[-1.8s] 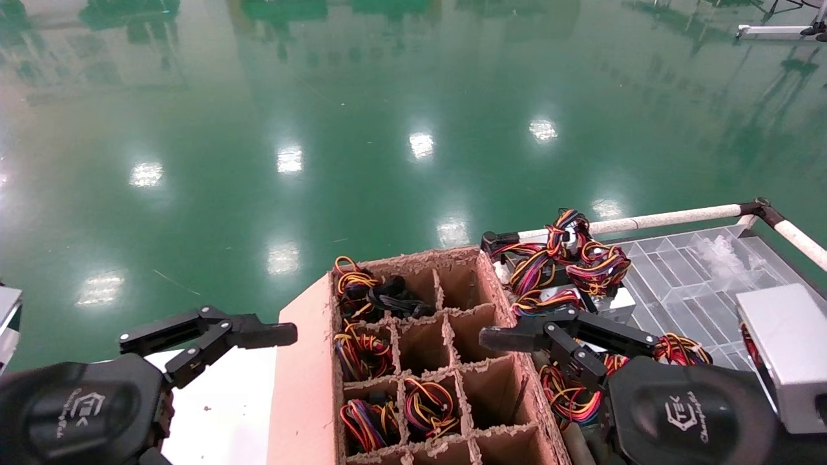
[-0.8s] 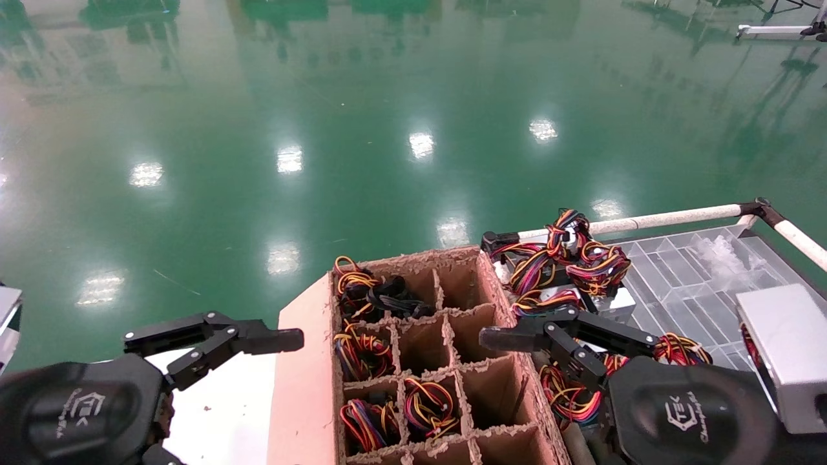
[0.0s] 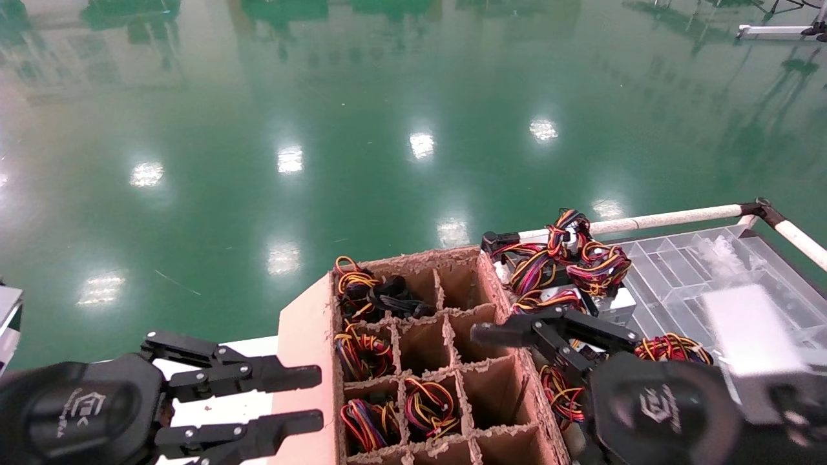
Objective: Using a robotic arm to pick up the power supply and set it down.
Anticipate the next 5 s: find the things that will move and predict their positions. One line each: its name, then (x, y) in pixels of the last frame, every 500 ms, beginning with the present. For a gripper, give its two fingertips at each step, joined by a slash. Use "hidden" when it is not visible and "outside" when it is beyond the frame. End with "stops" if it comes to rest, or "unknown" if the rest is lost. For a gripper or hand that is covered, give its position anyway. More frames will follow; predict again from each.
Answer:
power supply with coloured cables: (432, 412) (432, 412) (432, 412) (432, 412) (432, 412) (426, 408) (435, 310) (509, 205) (650, 176) (698, 232) (652, 291)
robot's left gripper: (316, 420)/(316, 370) (319, 400)/(319, 388) (319, 397)/(319, 390) (319, 398)/(319, 390) (318, 412)/(318, 377) (309, 445)/(309, 353) outside/(297, 336) outside/(294, 333) stops
robot's right gripper: outside/(476, 362) (435, 457)/(446, 379) (420, 459)/(426, 391) (417, 445)/(421, 398) (423, 436)/(425, 416) (423, 408)/(423, 403) (435, 279)/(436, 276) (537, 99)/(539, 96) (709, 77)/(711, 73) (727, 178)/(729, 175) (664, 244)/(666, 242)

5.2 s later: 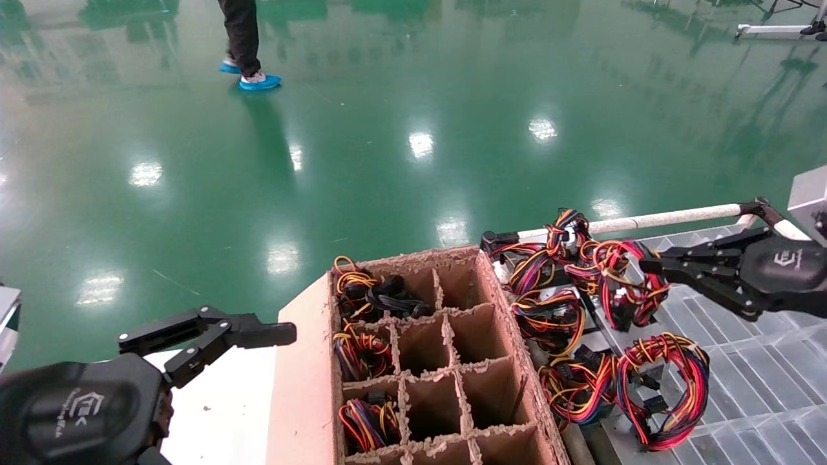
power supply with coloured cables: (629, 314) (640, 331) (647, 324) (655, 313) (662, 304) (664, 320) (699, 354) (731, 372) (734, 365) (711, 354) (683, 357)
robot's right gripper: (648, 267)/(649, 264) (658, 285)/(659, 283) (684, 290)/(686, 288) (699, 286)/(701, 285) (696, 256)/(698, 256) (700, 286)/(702, 285) (760, 332)/(762, 332) (801, 352)/(803, 351) (803, 334)/(805, 333) (746, 312)/(748, 311) (712, 313)/(714, 312)

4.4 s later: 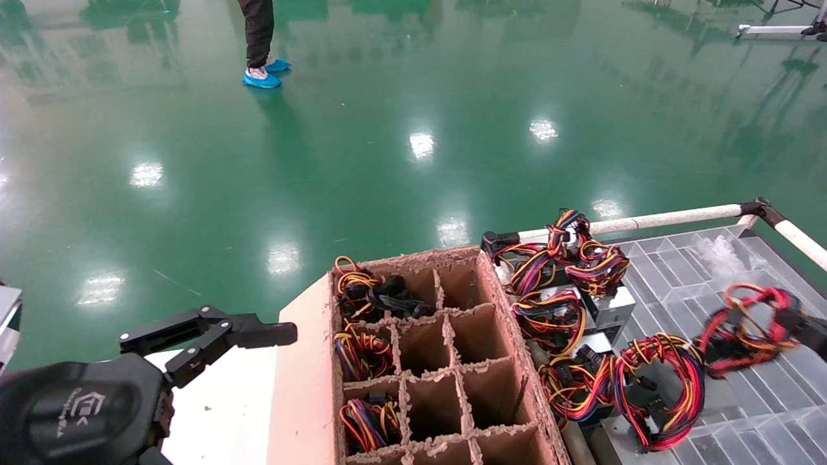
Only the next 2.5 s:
power supply with coloured cables: (718, 353) (690, 356) (662, 360) (644, 362) stops
robot's right gripper: (768, 316)/(769, 316) (714, 312)/(715, 311) (712, 311)/(718, 307) (711, 302)/(729, 290) (652, 306)/(671, 276) (594, 332)/(608, 280)

